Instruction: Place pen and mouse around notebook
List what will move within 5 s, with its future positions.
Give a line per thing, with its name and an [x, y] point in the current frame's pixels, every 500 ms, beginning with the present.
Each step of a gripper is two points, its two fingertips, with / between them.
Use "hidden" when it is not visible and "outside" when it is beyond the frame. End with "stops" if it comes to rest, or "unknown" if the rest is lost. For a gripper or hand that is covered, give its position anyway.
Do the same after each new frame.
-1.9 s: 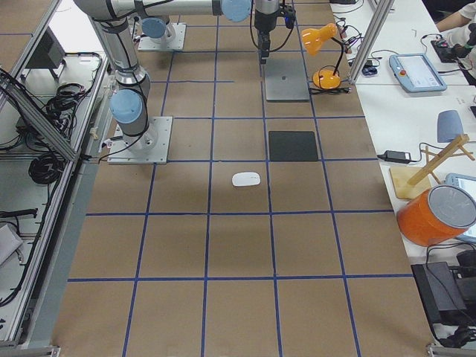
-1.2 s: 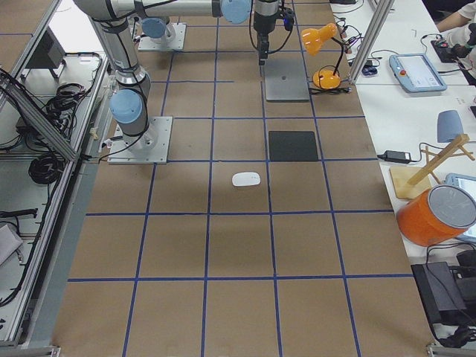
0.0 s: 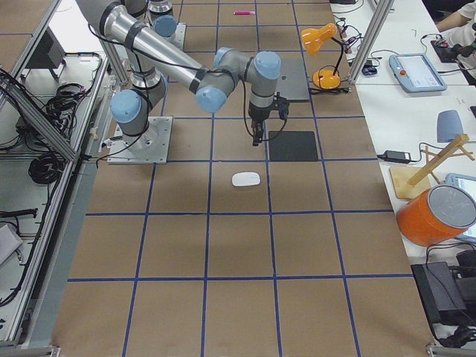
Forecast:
white computer mouse: [246, 179] [246, 179] [246, 179] [246, 179] [246, 179] [246, 179] [252, 173] [272, 153] [290, 138] [291, 141] [291, 142]
right gripper: [256, 146]/[257, 138] [252, 175]/[252, 167] [251, 182]/[251, 173] [250, 187]/[251, 176] [250, 186]/[251, 176] [250, 185]/[251, 175] [255, 180]/[256, 170] [276, 160]/[276, 150] [294, 145]/[294, 135] [296, 148]/[296, 138] [297, 150]/[296, 139]

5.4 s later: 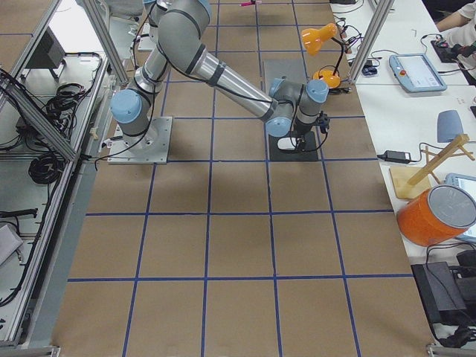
pink pen: [251, 3] hidden hidden hidden [260, 70] [254, 73] [249, 76] [248, 77] stops
left gripper: [254, 4]/[253, 1] outside outside outside [258, 68]/[263, 68] [253, 70]/[257, 70] [248, 73]/[252, 73] [246, 71]/[254, 73] [243, 70]/[256, 72] [242, 68]/[258, 72] outside
right gripper: [297, 151]/[297, 140] [290, 108]/[290, 99] [282, 87]/[282, 78] [274, 76]/[274, 68] [266, 65]/[266, 58] stops

